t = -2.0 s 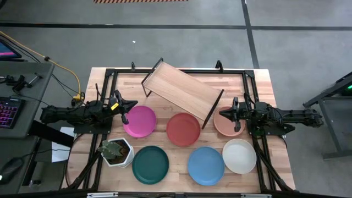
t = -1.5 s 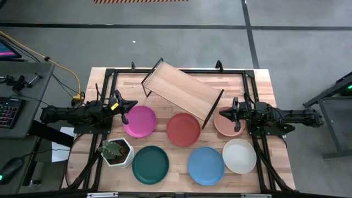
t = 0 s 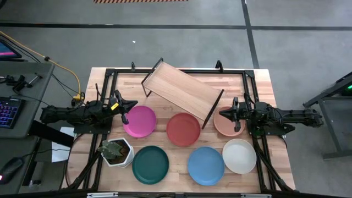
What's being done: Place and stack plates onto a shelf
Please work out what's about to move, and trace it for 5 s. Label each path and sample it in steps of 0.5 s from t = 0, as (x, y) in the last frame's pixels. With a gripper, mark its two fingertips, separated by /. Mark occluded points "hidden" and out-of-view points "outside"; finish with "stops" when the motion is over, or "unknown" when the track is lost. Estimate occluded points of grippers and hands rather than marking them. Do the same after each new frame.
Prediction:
robot's right gripper: (219, 113)/(219, 113) (219, 113)/(219, 113) (219, 113)/(219, 113) (219, 113)/(219, 113) (219, 113)/(219, 113) (219, 113)/(219, 113) (230, 98)/(229, 98) (233, 103)/(233, 103) (226, 131)/(230, 127) (224, 141)/(227, 135) (224, 137)/(228, 132)

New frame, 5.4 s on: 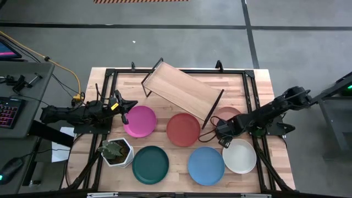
light pink plate: (228, 122) (231, 123) (230, 132) (219, 136) (194, 100) (180, 88) (170, 82) (166, 80) stops
robot's right gripper: (226, 136)/(228, 133) (227, 133)/(227, 133) (230, 139)/(230, 139) (233, 144)/(233, 144) (206, 113)/(206, 113) (186, 102)/(186, 102) (177, 96)/(177, 96) (172, 94)/(172, 94) (174, 94)/(174, 93) (175, 94)/(174, 89) (197, 109)/(196, 103)

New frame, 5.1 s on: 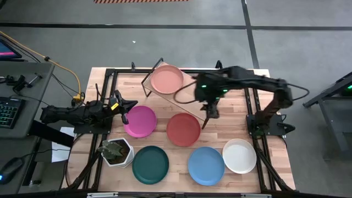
magenta plate: (140, 122) (140, 122) (140, 122) (140, 122) (140, 122) (140, 122) (141, 121) (144, 121) (154, 119) (188, 98) (199, 96)
robot's left gripper: (138, 102)/(138, 102) (138, 102)/(138, 102) (133, 95)/(133, 95) (136, 96)/(137, 98) (131, 108)/(136, 110) (129, 108)/(134, 111) (131, 111)/(133, 113) (130, 111)/(130, 111) (133, 111)/(133, 111) (174, 91)/(174, 91) (183, 91)/(183, 91)
robot's right gripper: (202, 109)/(201, 102) (216, 108)/(218, 102) (211, 117)/(212, 114) (216, 102)/(217, 97) (216, 103)/(218, 98) (216, 103)/(218, 98) (216, 103)/(218, 98) (217, 103)/(218, 98) (217, 103)/(219, 97) (217, 95)/(219, 90) (216, 94)/(219, 89)

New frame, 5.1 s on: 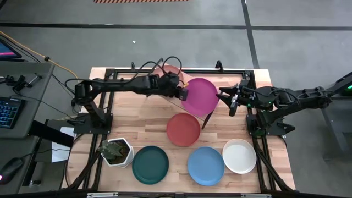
robot's left gripper: (183, 92)/(183, 92) (181, 89)/(183, 90) (177, 78)/(180, 79) (166, 89)/(167, 93) (162, 91)/(163, 95) stops
robot's right gripper: (216, 94)/(219, 89) (216, 94)/(219, 89) (212, 96)/(215, 91) (208, 99)/(211, 94) (208, 100)/(211, 94) (208, 101)/(210, 95) (208, 103)/(210, 97) (216, 124)/(217, 119) (221, 146)/(223, 141) (212, 156)/(213, 151) (213, 152)/(215, 147)

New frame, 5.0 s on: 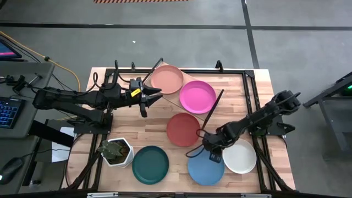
blue plate: (206, 166) (206, 166) (209, 169) (213, 168) (205, 153) (197, 113) (197, 94) (197, 97) stops
robot's left gripper: (161, 90)/(163, 95) (161, 89)/(162, 94) (161, 85)/(162, 89) (160, 80)/(161, 84) (160, 79)/(161, 83) (154, 69)/(156, 73) (151, 65)/(153, 70) (151, 65)/(152, 69) (153, 68)/(155, 73) (164, 114)/(166, 117) (164, 128)/(168, 130)
robot's right gripper: (213, 152)/(215, 147) (213, 156)/(214, 150) (212, 153)/(212, 152) (215, 151)/(215, 151) (215, 139)/(215, 139) (203, 96)/(203, 96) (213, 82)/(213, 82) (210, 86)/(211, 85) (210, 88)/(214, 82) (221, 100)/(224, 94) (215, 101)/(218, 94)

